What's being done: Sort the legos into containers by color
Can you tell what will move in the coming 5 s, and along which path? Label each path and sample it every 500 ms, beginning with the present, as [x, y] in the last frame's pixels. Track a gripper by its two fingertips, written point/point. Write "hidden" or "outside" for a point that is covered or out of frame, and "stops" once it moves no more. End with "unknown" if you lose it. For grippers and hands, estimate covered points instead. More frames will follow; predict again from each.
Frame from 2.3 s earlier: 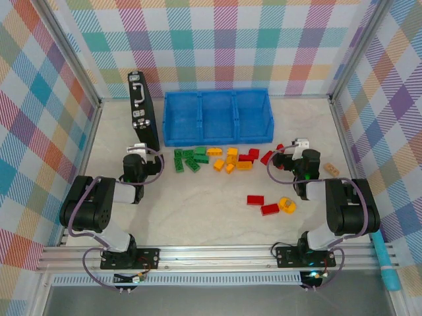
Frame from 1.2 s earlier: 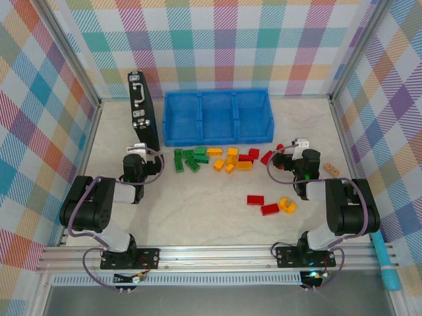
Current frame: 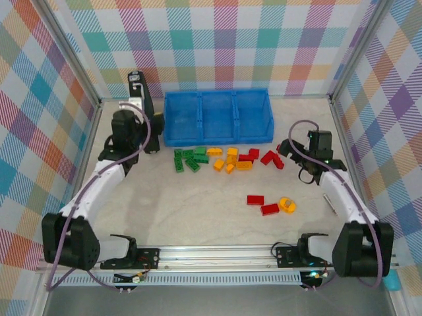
round yellow lego: [287, 205] [287, 205] [287, 205] [286, 204] [286, 204] hidden hidden hidden [253, 129] [254, 129] [256, 130]
robot's left gripper: [132, 115]/[158, 115] [142, 112]/[167, 117] [149, 115]/[173, 126] [151, 115]/[175, 127] [152, 115]/[175, 128] [151, 116]/[175, 128] [149, 116]/[173, 129] [149, 117]/[174, 129] [150, 117]/[174, 129] stops
robot's right gripper: [284, 147]/[304, 158] [283, 194]/[301, 211] [279, 202]/[298, 218] [279, 200]/[297, 214] [279, 200]/[291, 207] [280, 141]/[294, 145] [259, 110]/[273, 108] [249, 118]/[261, 114] [245, 123]/[260, 118] [256, 116]/[274, 111] [278, 140]/[296, 140]

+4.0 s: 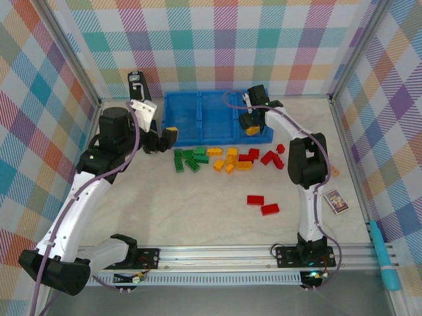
small red lego: [280, 149] [280, 149] [280, 149] [280, 149] [281, 149] [281, 150] hidden hidden hidden [214, 134] [214, 134]
robot's right gripper: [245, 123]/[260, 118] [255, 116]/[274, 110] [278, 140]/[296, 140] [275, 149]/[289, 150] [275, 150]/[286, 151] [279, 149]/[284, 150] [271, 119]/[276, 118] [223, 113]/[228, 111] [217, 128]/[222, 124] [219, 130]/[226, 125] [270, 145]/[285, 144]

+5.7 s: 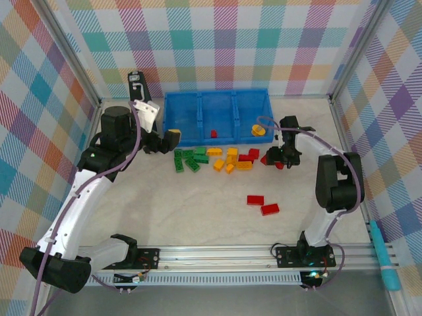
red lego brick: [278, 161] [278, 162] [252, 140] [225, 117] [226, 120] [227, 122] [228, 125] [228, 125] hidden hidden hidden
robot's right gripper: [271, 163]/[286, 163] [276, 165]/[282, 165] [274, 144]/[279, 143] [226, 122]/[231, 120] [218, 131]/[223, 127] [221, 137]/[230, 132] [243, 178]/[266, 178] [243, 194]/[266, 198] [248, 199]/[260, 201] [228, 154]/[241, 151] [213, 125]/[224, 119]

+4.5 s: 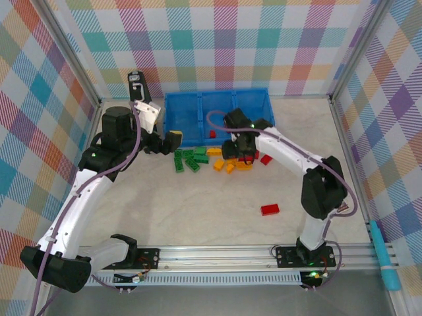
red lego brick: [268, 157] [268, 157] [268, 157] [268, 157] [268, 157] [268, 157] [268, 157] [269, 159] [272, 161] [272, 145] [233, 104]
robot's right gripper: [229, 155]/[242, 153] [213, 125]/[224, 119] [211, 131]/[222, 123] [214, 130]/[231, 122] [255, 158]/[275, 158] [267, 150]/[283, 162] [267, 152]/[281, 164] [266, 154]/[277, 160] [270, 158]/[277, 160] [267, 143]/[274, 143] [229, 104]/[237, 101]

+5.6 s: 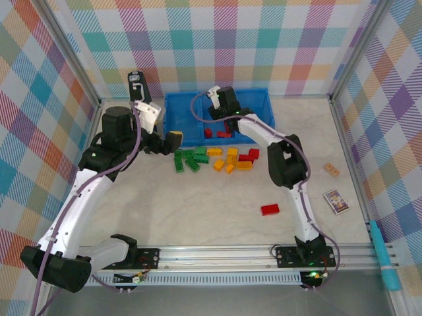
red lego brick: [270, 209] [270, 209] [270, 209] [270, 209] [270, 209] [270, 209] [269, 204] [265, 177] [263, 161] hidden hidden
robot's left gripper: [158, 121]/[180, 133] [156, 120]/[178, 132] [152, 119]/[175, 131] [151, 118]/[174, 131] [151, 119]/[174, 131] [152, 119]/[174, 132] [153, 119]/[175, 132] [154, 120]/[176, 132] [151, 119]/[173, 131] stops
robot's right gripper: [212, 110]/[218, 106] [209, 115]/[217, 109] [218, 101]/[231, 95] [264, 176]/[281, 183] [267, 199]/[279, 216] [269, 202]/[276, 220] [268, 206]/[273, 221] [270, 211]/[273, 216] [247, 119]/[252, 121] [216, 108]/[221, 106] [208, 115]/[215, 111]

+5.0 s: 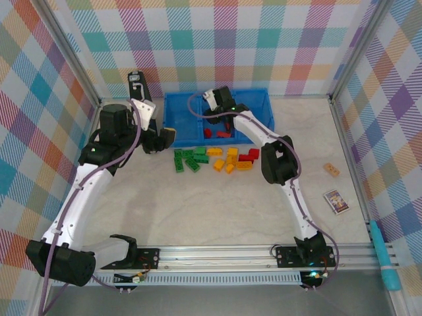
red lego brick: [246, 159] [246, 159] [246, 159] [246, 159] [246, 159] [246, 159] [247, 159] [248, 160] [251, 162] [239, 129] hidden
square red lego: [254, 153] [254, 153] [254, 153] [254, 153] [254, 153] [255, 154] [256, 154] [259, 156] [264, 159] stops
yellow lego brick: [244, 165] [244, 165] [244, 165] [244, 165] [244, 165] [244, 166] [245, 167] [247, 169] [246, 172] stops
robot's right gripper: [208, 115]/[215, 111] [210, 118]/[220, 111] [228, 130]/[239, 120] [236, 152]/[243, 140] [240, 155]/[248, 147] [241, 157]/[248, 150] [240, 160]/[246, 153] [242, 162]/[247, 157] [246, 165]/[248, 162] [235, 130]/[238, 127] [218, 117]/[221, 114]

